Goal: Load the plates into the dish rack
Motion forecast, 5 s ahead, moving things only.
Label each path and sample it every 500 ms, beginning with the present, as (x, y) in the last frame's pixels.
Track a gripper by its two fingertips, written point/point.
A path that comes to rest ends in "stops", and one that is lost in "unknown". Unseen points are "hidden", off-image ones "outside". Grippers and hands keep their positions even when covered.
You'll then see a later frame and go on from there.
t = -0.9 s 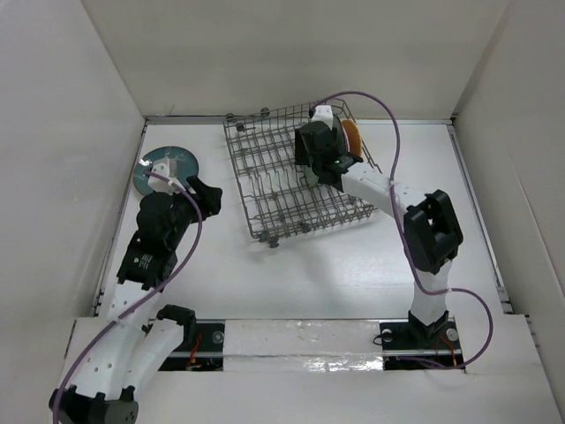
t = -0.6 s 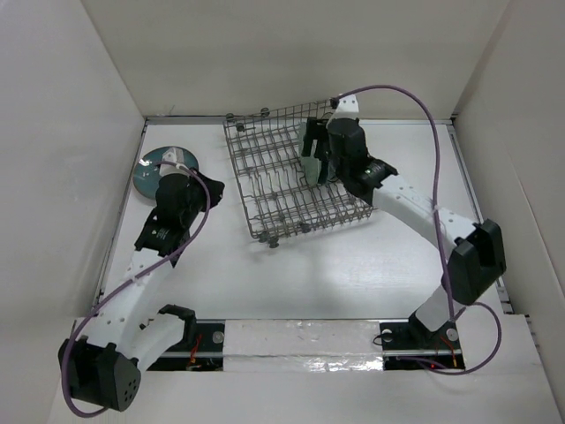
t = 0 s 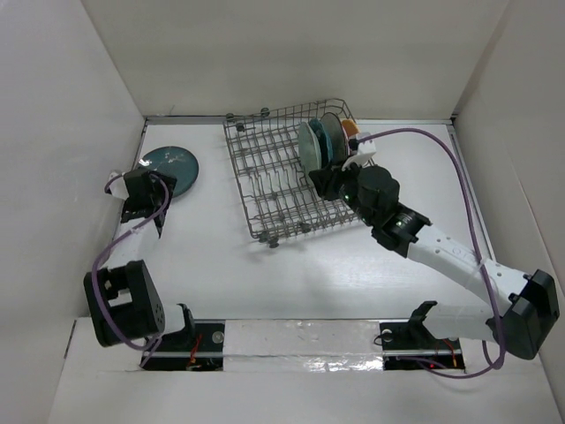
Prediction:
large dark teal plate: (165, 171) (165, 171) (167, 168) (172, 167) (186, 151) (218, 174) (231, 184) (266, 163) (298, 146) (292, 152) (289, 155)
left gripper: (152, 170)/(175, 180) (145, 183)/(165, 190) (146, 181)/(164, 188) (161, 187)/(167, 189) (175, 179)/(177, 184) (199, 200)/(202, 204) (200, 204)/(210, 208) (165, 188)/(211, 195) (177, 191)/(217, 202) stops
right gripper: (311, 174)/(321, 189) (308, 178)/(321, 196) (303, 181)/(317, 200) (285, 182)/(305, 200) (248, 172)/(280, 185) (237, 174)/(260, 185) (250, 176)/(261, 182) (283, 158)/(291, 163) (307, 143)/(314, 146) (289, 149)/(297, 148) (290, 152)/(300, 152)

